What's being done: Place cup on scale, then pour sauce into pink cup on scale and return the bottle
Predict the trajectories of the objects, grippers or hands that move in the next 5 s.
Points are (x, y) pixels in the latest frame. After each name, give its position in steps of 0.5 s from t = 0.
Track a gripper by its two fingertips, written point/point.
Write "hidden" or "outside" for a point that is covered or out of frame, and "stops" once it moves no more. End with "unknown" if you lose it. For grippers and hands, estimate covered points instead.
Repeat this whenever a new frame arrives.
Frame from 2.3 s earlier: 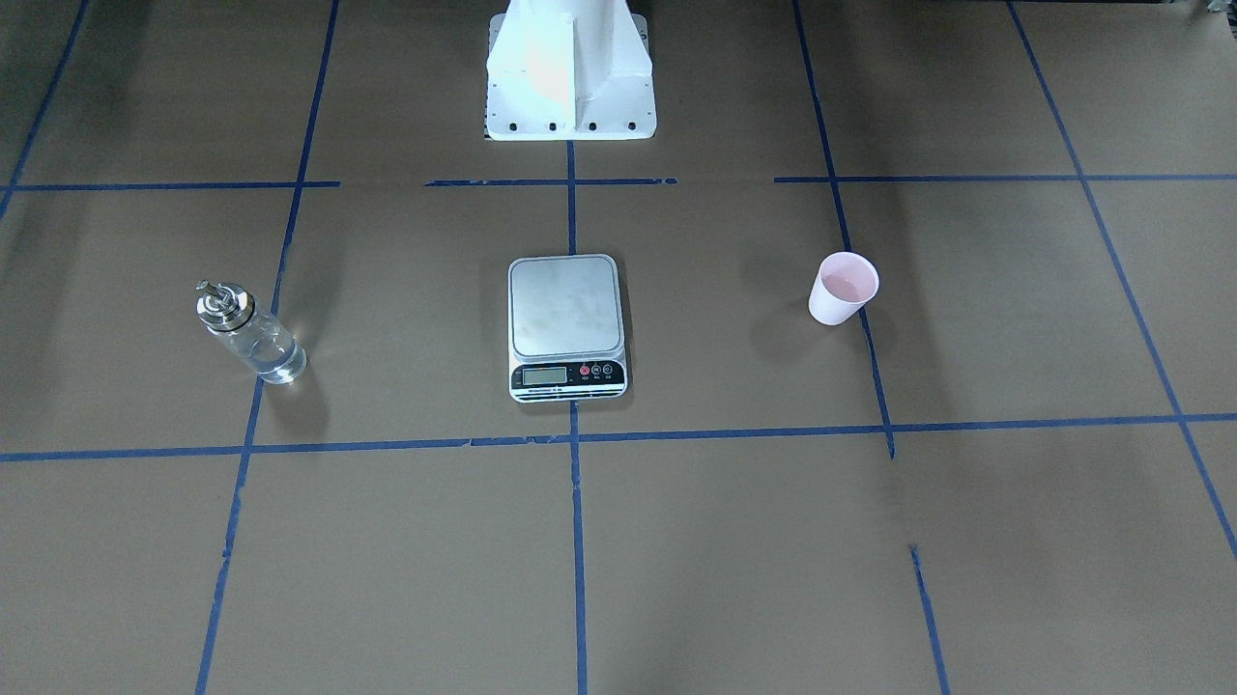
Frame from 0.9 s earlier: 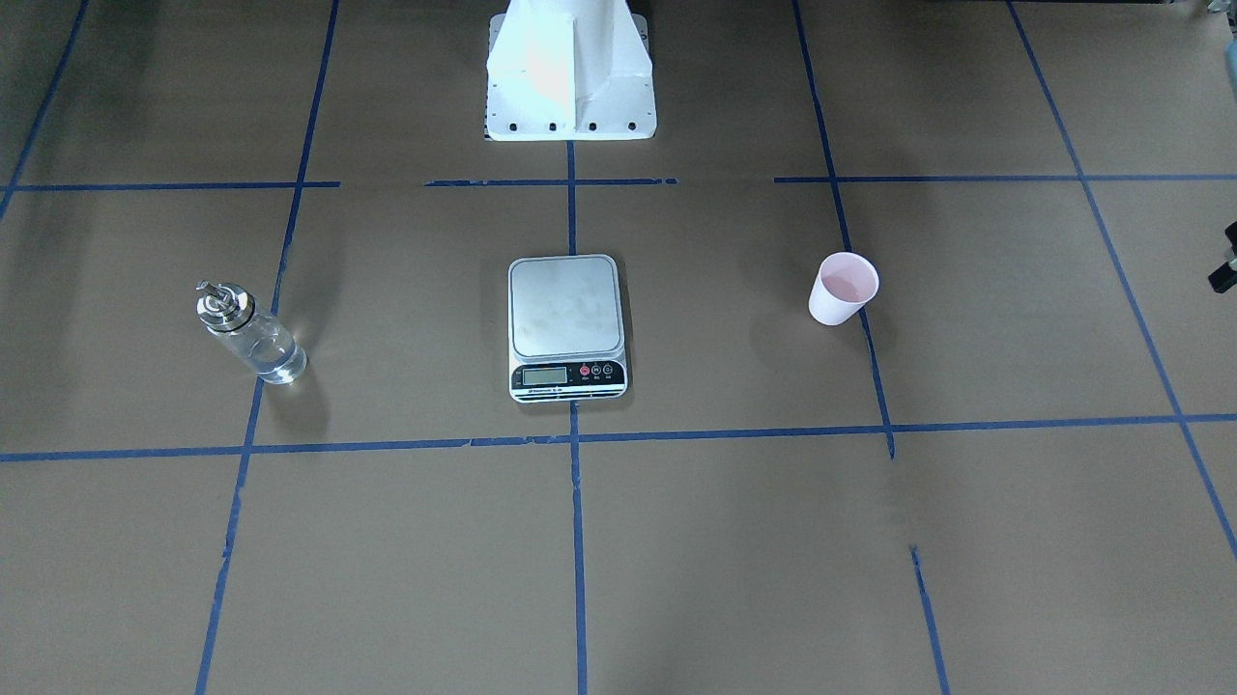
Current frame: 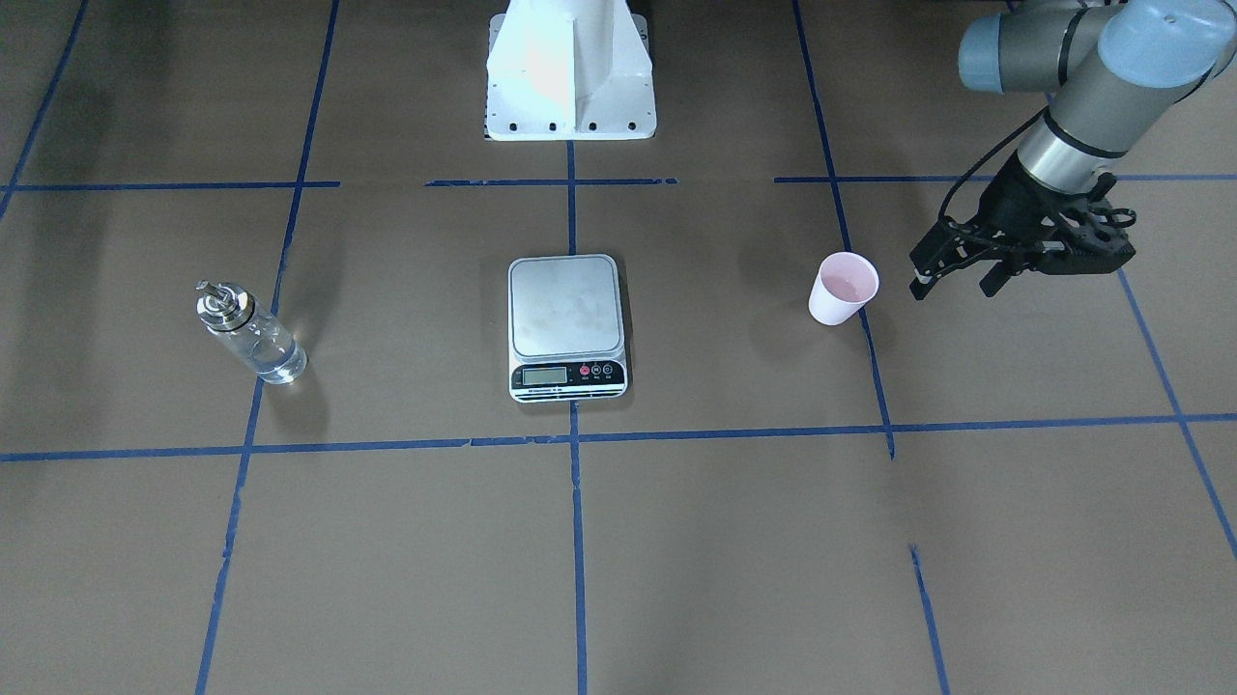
pink cup: (843, 288) (843, 288) (843, 288) (843, 288) (843, 288) (843, 288) (843, 286) (843, 283) (835, 266) (793, 254) (680, 265)
robot's left gripper: (980, 293)/(915, 295) (943, 285)/(881, 289) (930, 282)/(869, 286) (913, 282)/(852, 289) (917, 275)/(857, 281) (907, 271)/(847, 277) (896, 272)/(841, 277) (874, 280)/(855, 281) (861, 268)/(858, 268) (825, 247)/(822, 247) (721, 250)/(718, 251)

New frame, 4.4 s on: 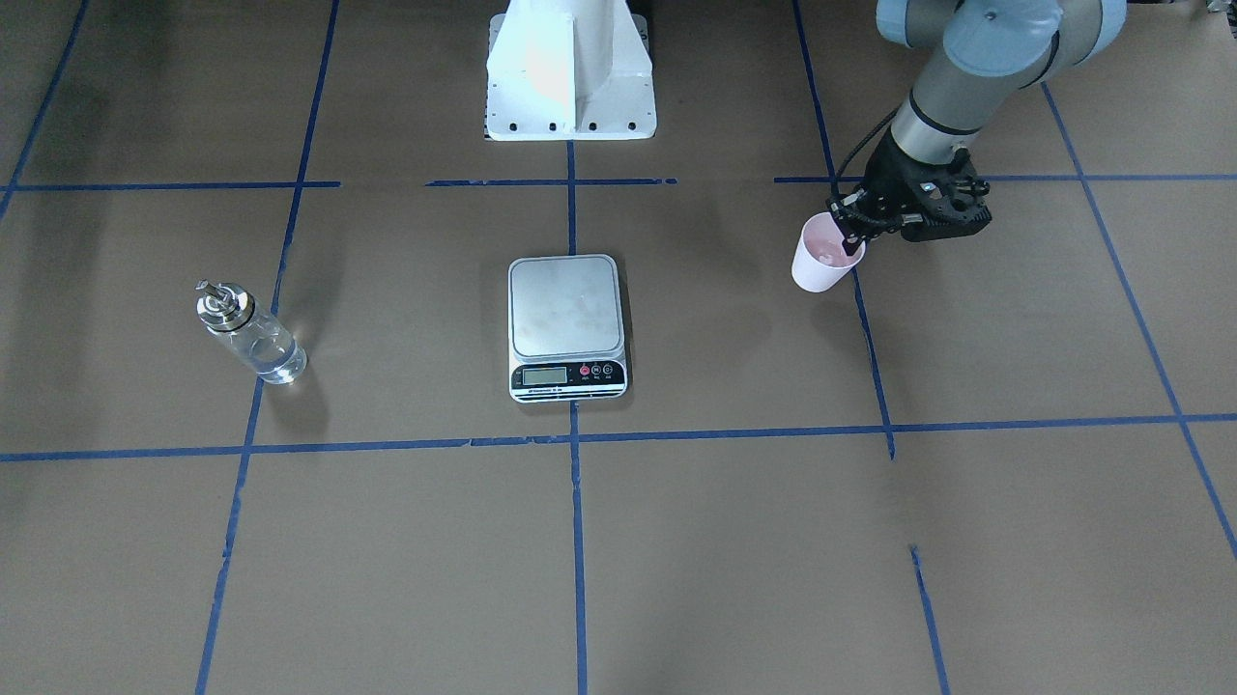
pink cup: (827, 251) (714, 262) (624, 273) (602, 281) (579, 290) (565, 295) stops
robot's left gripper: (850, 251)/(847, 251) (756, 243)/(754, 243) (626, 268)/(623, 269) (579, 284)/(576, 285) (579, 285)/(577, 286) (592, 288)/(589, 288) (614, 276)/(576, 287) (662, 220)/(591, 232) (735, 203)/(658, 212) (794, 189)/(716, 195) (814, 187)/(737, 193)
robot's right gripper: outside outside outside outside outside outside outside outside outside (169, 138)/(78, 135) (288, 166)/(206, 157)

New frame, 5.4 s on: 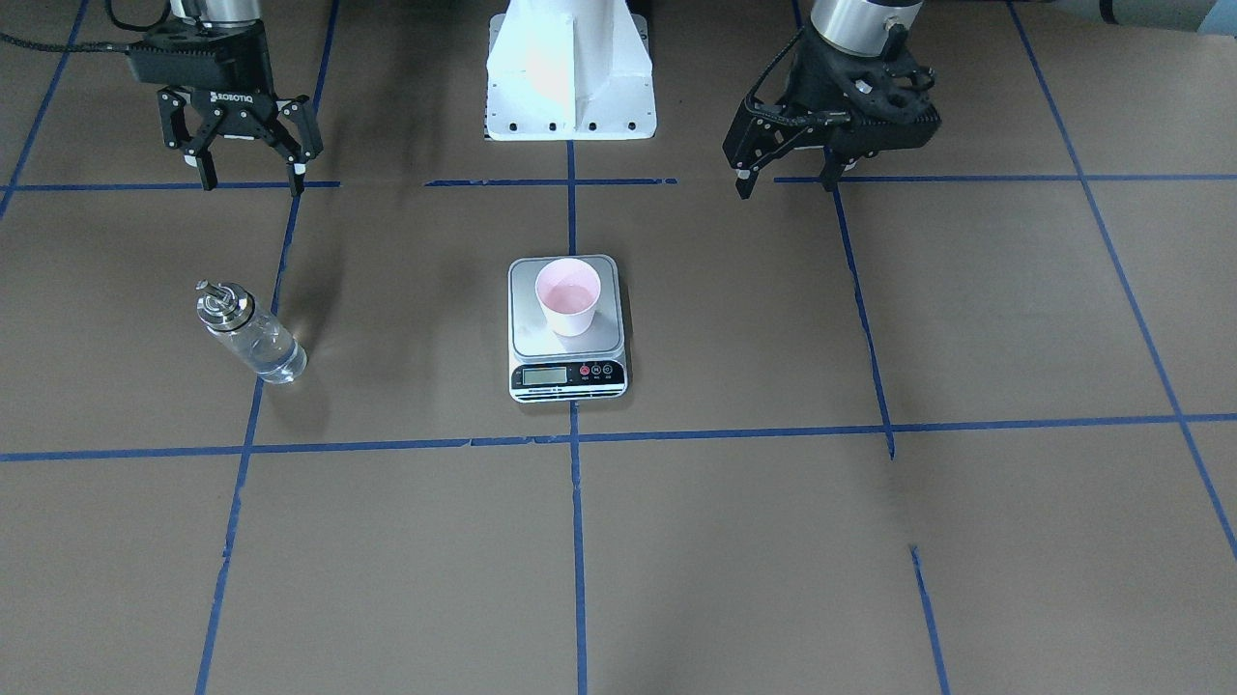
robot's left gripper: (821, 187)/(744, 193) (839, 190)/(760, 194) (854, 198)/(776, 202) (893, 212)/(814, 212) (951, 225)/(868, 223) (965, 227)/(880, 225) (968, 227)/(883, 225) (970, 227)/(885, 226) (972, 227)/(886, 225) stops
robot's right gripper: (296, 194)/(216, 190) (273, 241)/(198, 248) (268, 266)/(190, 272) (275, 278)/(196, 283) (290, 289)/(213, 295) (302, 310)/(225, 319) (290, 326)/(211, 335) (295, 336)/(217, 346) (294, 343)/(216, 352) (285, 351)/(227, 358) (279, 339)/(221, 351)

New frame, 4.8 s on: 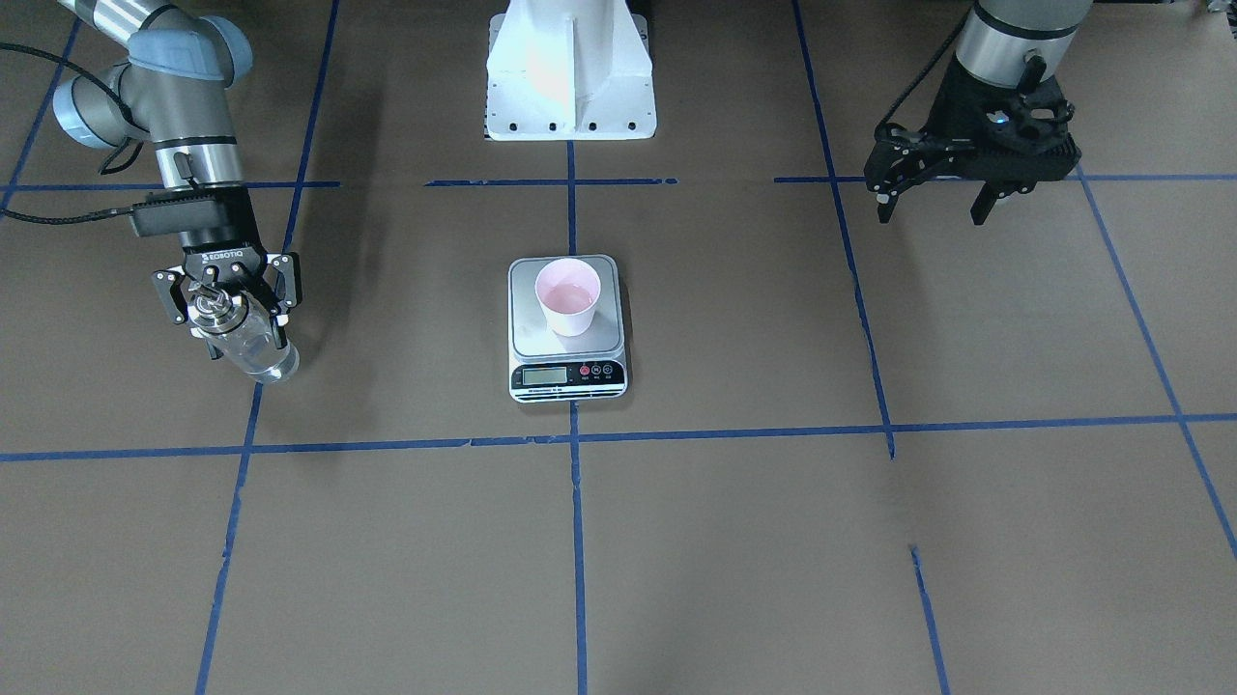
clear glass bottle with metal spout: (245, 334) (242, 306) (259, 309) (283, 316) (325, 309) (367, 303) (389, 308) (411, 312) (424, 315) stops
robot's left gripper: (970, 221)/(884, 218) (973, 217)/(887, 214) (982, 219)/(895, 216) (1048, 227)/(956, 223) (1161, 233)/(1060, 226) (1235, 248)/(1126, 238) outside/(1196, 246) outside outside stops
robot's right gripper: (282, 348)/(225, 357) (282, 319)/(221, 334) (294, 306)/(230, 322) (321, 331)/(256, 345) (364, 336)/(303, 338) (392, 323)/(343, 317) (411, 328)/(371, 320) (424, 327)/(391, 317) (444, 333)/(422, 320) (436, 334)/(427, 316) (432, 328)/(430, 307)

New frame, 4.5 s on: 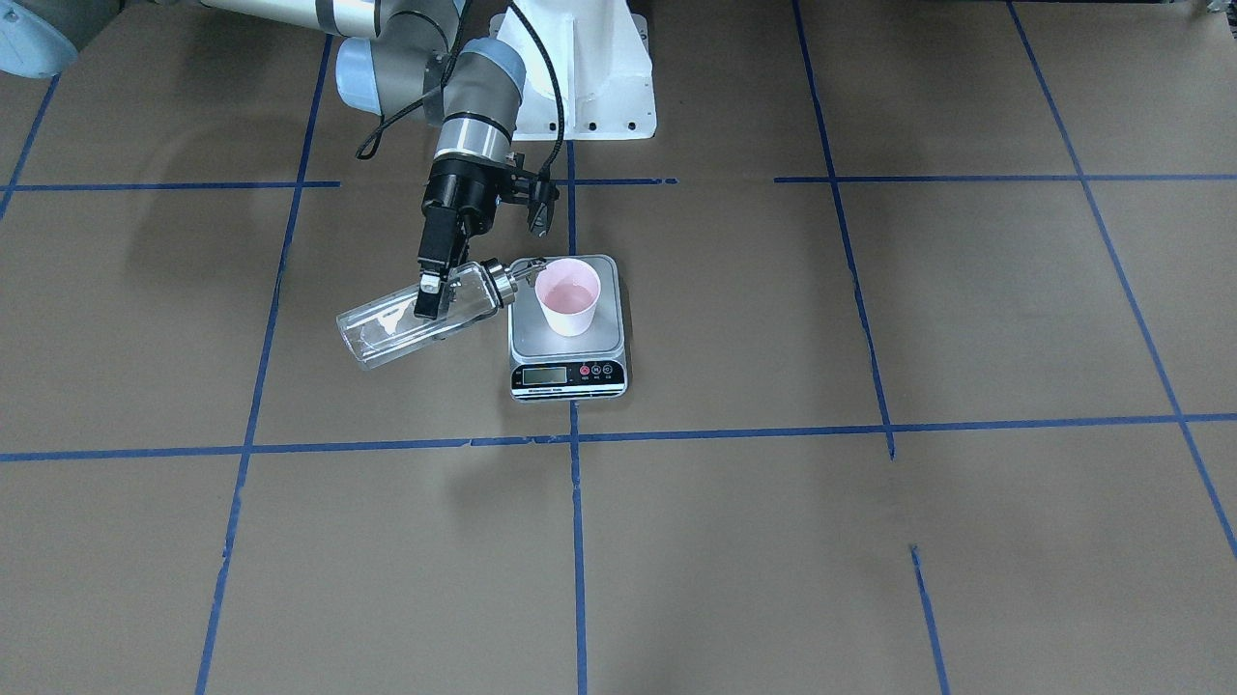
clear glass bottle with metal spout: (425, 315) (425, 311) (425, 307) (426, 303) (431, 307) (436, 310) (439, 307) (380, 308) (321, 308) (269, 312) (233, 325)
robot's right gripper: (436, 334)/(427, 316) (432, 328)/(430, 307) (431, 327)/(431, 305) (435, 326)/(433, 303) (439, 327)/(433, 306) (449, 329)/(432, 311) (478, 326)/(440, 315) (489, 318)/(434, 314) (397, 334)/(337, 330) (302, 332)/(241, 327) (263, 348)/(204, 341)

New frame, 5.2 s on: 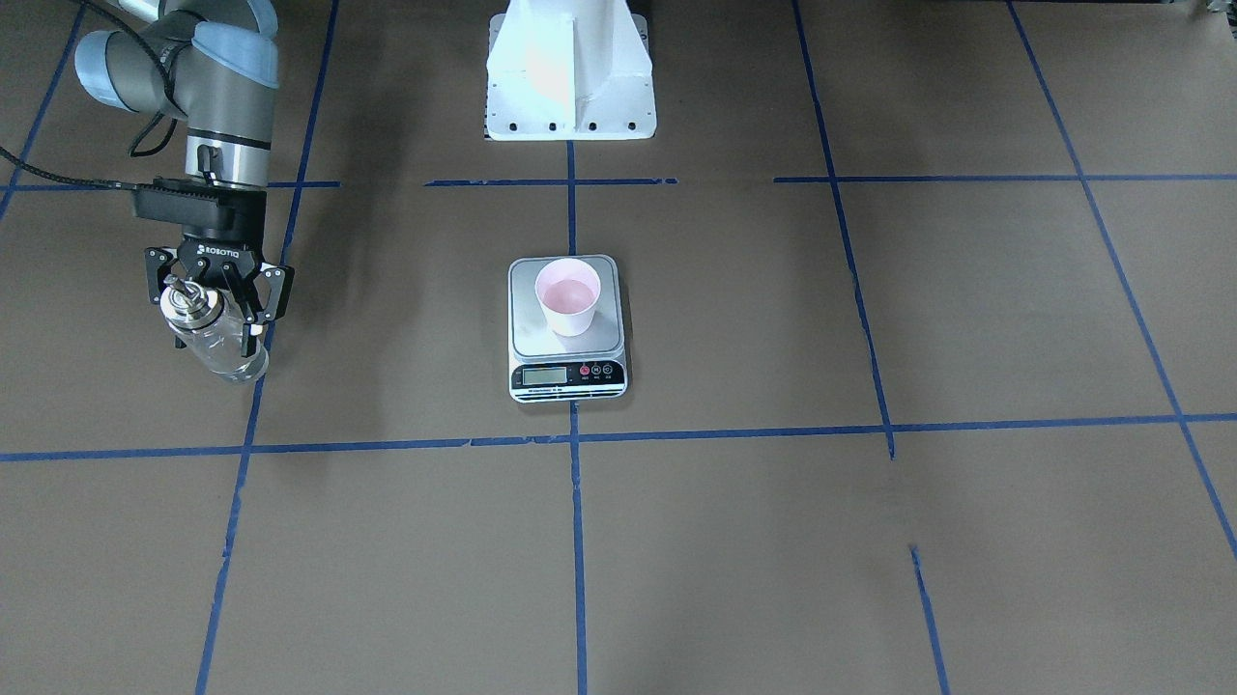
robot's right gripper: (248, 355)/(190, 347) (254, 357)/(200, 349) (258, 360)/(205, 351) (261, 361)/(208, 353) (260, 361)/(208, 353) (255, 362)/(202, 353) (259, 361)/(200, 351) (265, 357)/(193, 345) (260, 351)/(185, 338) (269, 332)/(195, 321) (277, 291)/(204, 283)

